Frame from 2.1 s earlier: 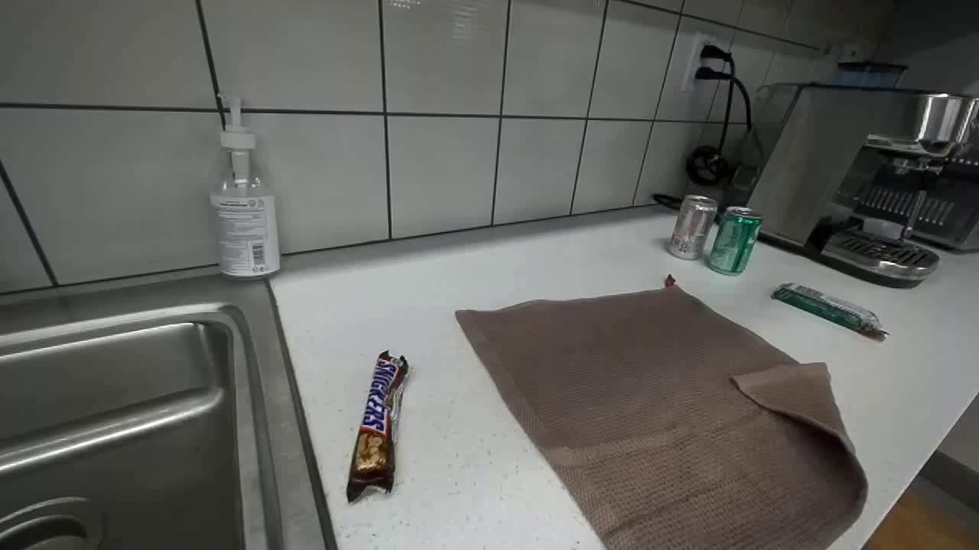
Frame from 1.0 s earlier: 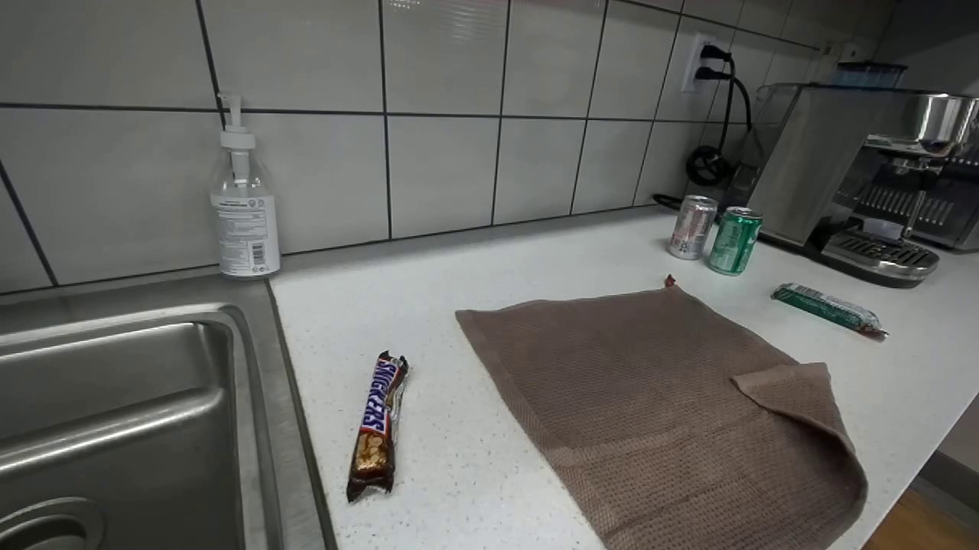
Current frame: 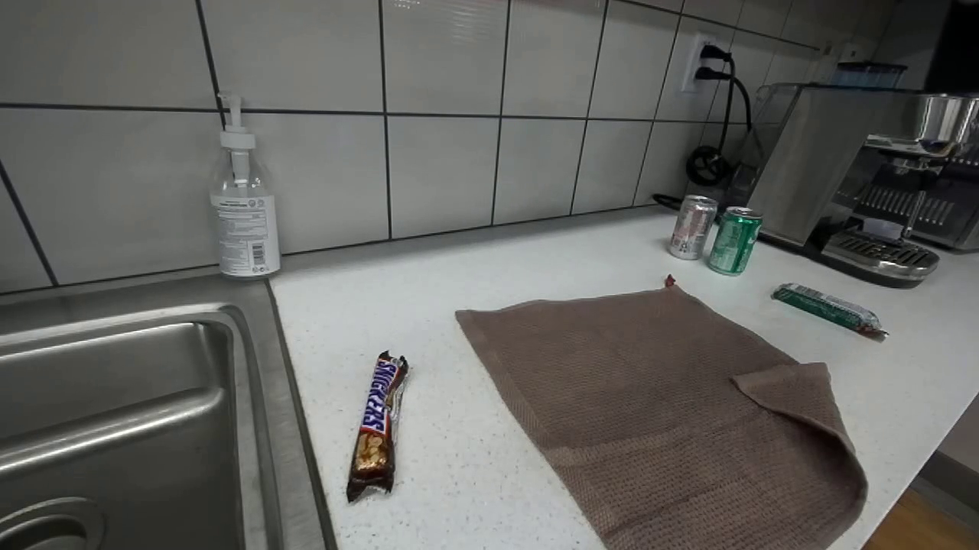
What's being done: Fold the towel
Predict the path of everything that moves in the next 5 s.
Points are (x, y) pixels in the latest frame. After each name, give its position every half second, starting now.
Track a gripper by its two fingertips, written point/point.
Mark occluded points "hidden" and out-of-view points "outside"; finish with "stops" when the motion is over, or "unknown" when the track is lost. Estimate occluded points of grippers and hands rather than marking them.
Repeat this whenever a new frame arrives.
gripper: outside/(976, 85) outside/(963, 176) outside/(941, 231) outside/(901, 267) (898, 302)/(820, 322) (845, 351)/(776, 377) (828, 378)/(763, 410) (833, 389)/(770, 423) (845, 402)/(783, 436) (856, 410)/(793, 443) (845, 427)/(810, 446)

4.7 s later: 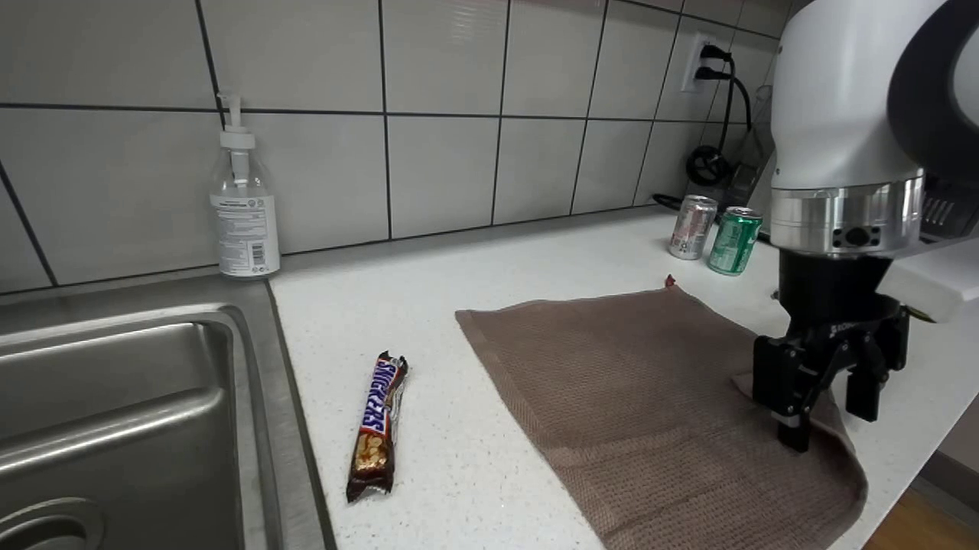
brown towel: (667, 416) (666, 416) (663, 414) (661, 413) (656, 411) (649, 409) (639, 408) (627, 406) (616, 403) (607, 400) (601, 398)
gripper: (856, 414)/(797, 445) (839, 433)/(816, 445) (827, 437)/(825, 437) (818, 406)/(817, 407) (799, 377)/(798, 378) (751, 354)/(750, 355) (698, 350)/(696, 351) (645, 347)/(643, 348) (606, 328)/(605, 328) (579, 315)/(577, 316) (565, 311)/(563, 311)

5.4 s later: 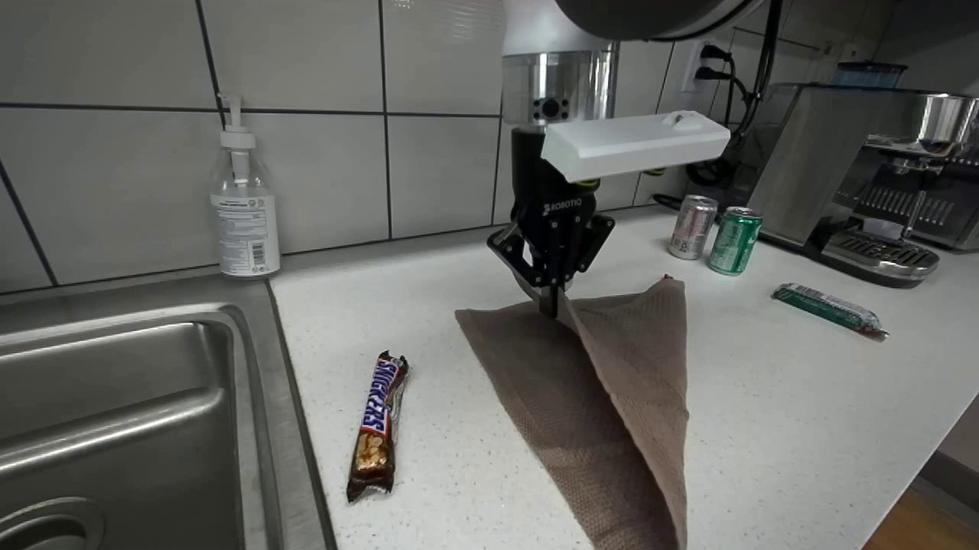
gripper: (551, 312)/(550, 312) (540, 305)/(539, 305) (535, 297)/(534, 298) (532, 307)/(530, 308) (526, 331)/(525, 332) (526, 336)/(524, 337) (524, 337)/(523, 337) (532, 332)/(511, 343) (546, 311)/(491, 338) (561, 297)/(500, 319) (580, 293)/(519, 308)

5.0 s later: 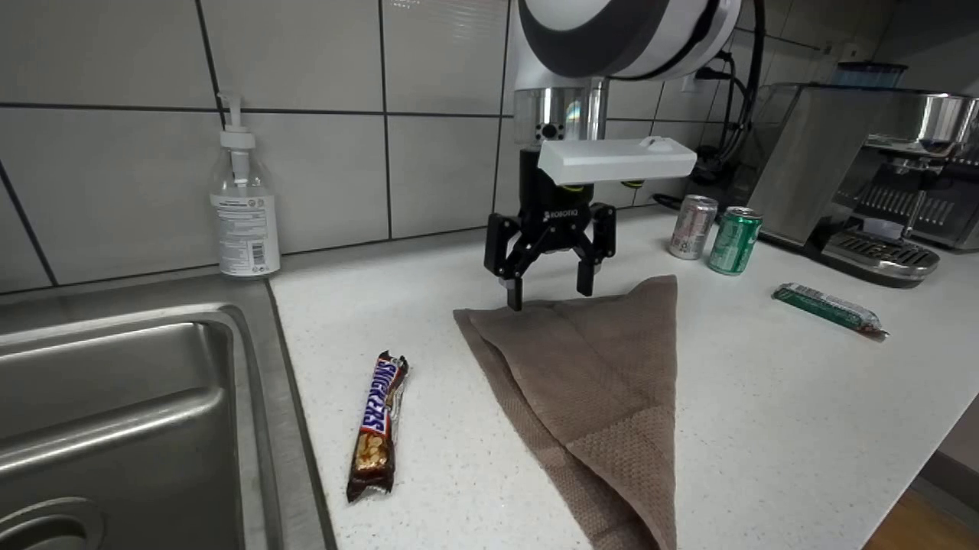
gripper: (580, 293)/(519, 308) (608, 287)/(547, 300) (644, 296)/(584, 307) (673, 300)/(611, 307) (692, 301)/(628, 302) (703, 301)/(637, 298) (705, 303)/(638, 296) (692, 300)/(627, 291) (686, 299)/(623, 289) (692, 298)/(630, 287) (699, 297)/(637, 286)

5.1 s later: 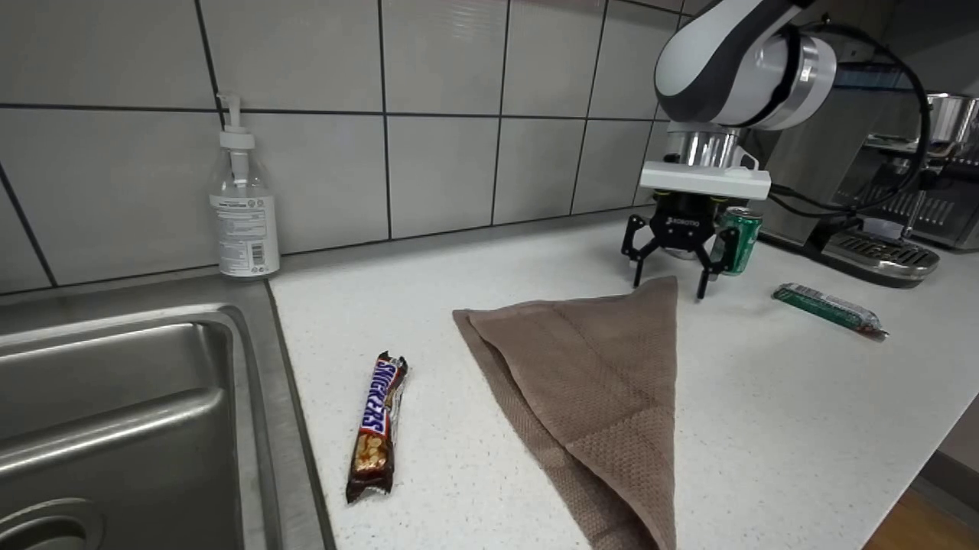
gripper: (698, 298)/(639, 288) (674, 295)/(651, 291) (663, 291)/(661, 291) (652, 271)/(650, 271) (644, 260)/(642, 260) (645, 264)/(642, 263) (654, 272)/(651, 271) (661, 281)/(658, 281) (670, 300)/(667, 299) (680, 322)/(677, 322) (690, 341)/(687, 342)

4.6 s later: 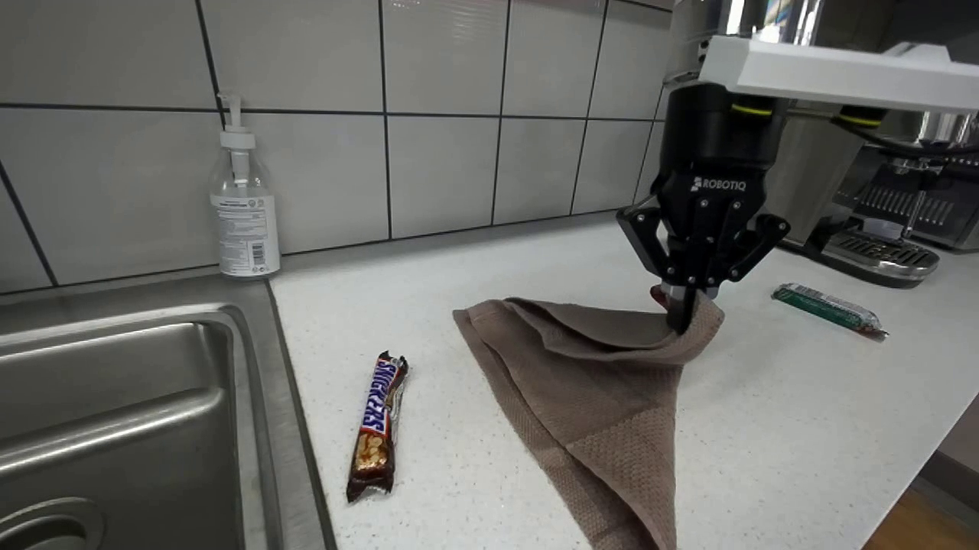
brown towel: (595, 402) (598, 406) (603, 409) (608, 412) (613, 418) (616, 423) (612, 437) (615, 452) stops
gripper: (683, 327)/(680, 327) (692, 345)/(688, 345) (697, 355)/(694, 355) (699, 352)/(696, 353) (702, 361)/(699, 362) (707, 375)/(704, 376) (713, 392)/(703, 397) (747, 380)/(679, 410) (759, 349)/(654, 392) (758, 319)/(653, 352) (772, 278)/(670, 297)

